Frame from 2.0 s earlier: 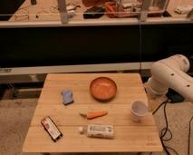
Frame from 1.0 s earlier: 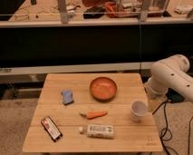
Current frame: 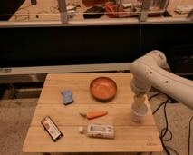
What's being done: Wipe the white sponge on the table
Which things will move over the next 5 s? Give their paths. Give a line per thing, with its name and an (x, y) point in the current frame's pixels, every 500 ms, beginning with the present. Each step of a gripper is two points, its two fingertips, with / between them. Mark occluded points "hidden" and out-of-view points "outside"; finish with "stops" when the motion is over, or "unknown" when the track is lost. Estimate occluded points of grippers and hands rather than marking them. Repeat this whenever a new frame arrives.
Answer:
robot's right gripper: (136, 109)/(130, 87) (126, 107)/(120, 86) (120, 104)/(113, 84) (116, 103)/(107, 84) (113, 101)/(102, 83) (109, 100)/(97, 82) (104, 98)/(91, 81) (99, 96)/(85, 81) (95, 96)/(80, 82) (90, 96)/(75, 83) (86, 97)/(70, 85)

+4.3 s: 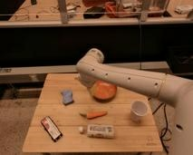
robot's right gripper: (92, 96)/(76, 82) (88, 96)/(73, 83) (84, 98)/(69, 86) (82, 100)/(66, 88) (80, 101)/(64, 89) (80, 101)/(63, 91) (79, 101)/(62, 93) (76, 102)/(58, 94) (77, 102)/(60, 96) (76, 102)/(59, 96) (75, 102)/(58, 96)

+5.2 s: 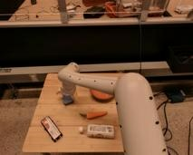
blue sponge: (67, 97) (66, 97) (65, 97) (65, 97) (64, 97) (61, 99) (62, 102) (65, 106) (69, 108) (69, 109) (70, 109)
robot's right gripper: (75, 102)/(58, 96) (74, 102)/(57, 97) (72, 103)/(56, 98) (69, 103)/(57, 100) (64, 102)/(62, 102) (63, 104)/(62, 104) (65, 109)/(63, 108) (70, 111)/(69, 110) (72, 114)/(71, 113) (71, 115)/(70, 115) (73, 115)/(72, 115)

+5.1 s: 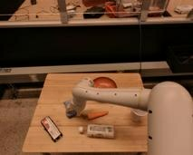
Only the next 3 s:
blue sponge: (70, 109) (74, 109) (76, 108) (76, 106) (75, 105) (73, 105) (71, 105)
orange carrot: (95, 115) (98, 115) (99, 116) stops
robot's right gripper: (74, 115)/(73, 115) (76, 115)/(75, 115) (81, 114)/(80, 113) (78, 113)/(77, 112) (77, 111)/(76, 110) (74, 111)/(73, 110) (73, 111)/(72, 111)

